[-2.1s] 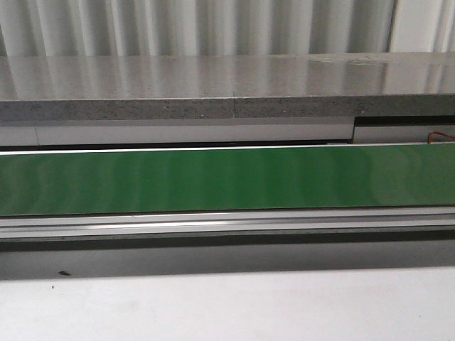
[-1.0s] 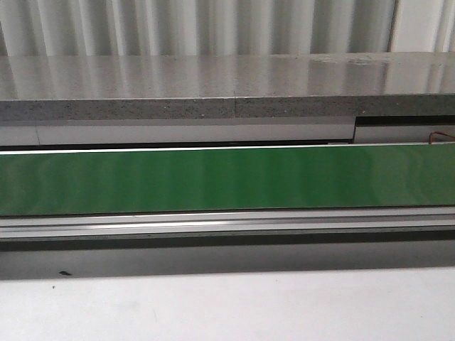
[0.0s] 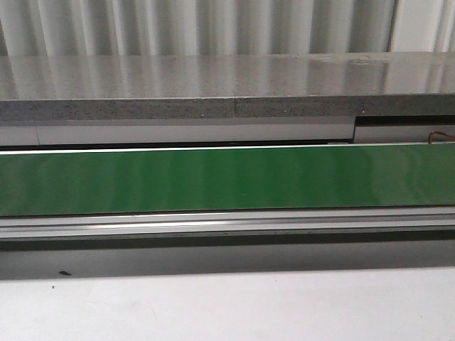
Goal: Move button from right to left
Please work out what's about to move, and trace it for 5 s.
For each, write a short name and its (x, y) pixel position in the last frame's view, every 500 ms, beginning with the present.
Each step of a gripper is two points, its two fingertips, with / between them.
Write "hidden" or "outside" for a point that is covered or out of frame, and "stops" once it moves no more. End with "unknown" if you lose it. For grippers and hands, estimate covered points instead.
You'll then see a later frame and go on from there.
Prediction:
yellow push button with blue base: hidden hidden hidden hidden hidden hidden hidden hidden (418, 156) (398, 156) (369, 156)
robot's right gripper: outside outside outside outside outside outside outside outside (441, 165)/outside (412, 128)/outside outside

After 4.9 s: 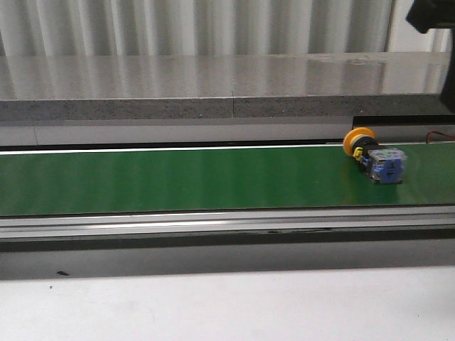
yellow push button with blue base: (375, 156) (344, 157) (312, 158) (281, 159) (250, 159) (219, 161) (185, 161) (153, 162) (121, 163) (107, 163) (65, 128)
robot's left gripper: outside outside outside outside outside outside outside (52, 137)/(110, 117) (87, 181)/(146, 174) (93, 211)/(129, 209) (54, 177)/(84, 175)

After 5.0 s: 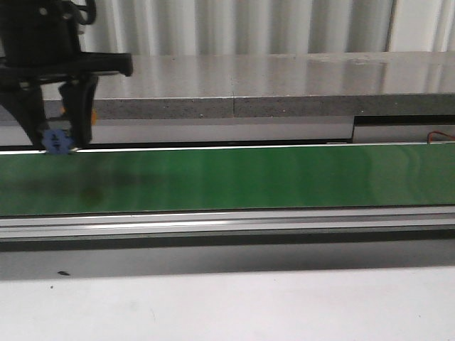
robot's left gripper: (54, 177)/(84, 175) outside outside outside outside outside outside outside outside stops

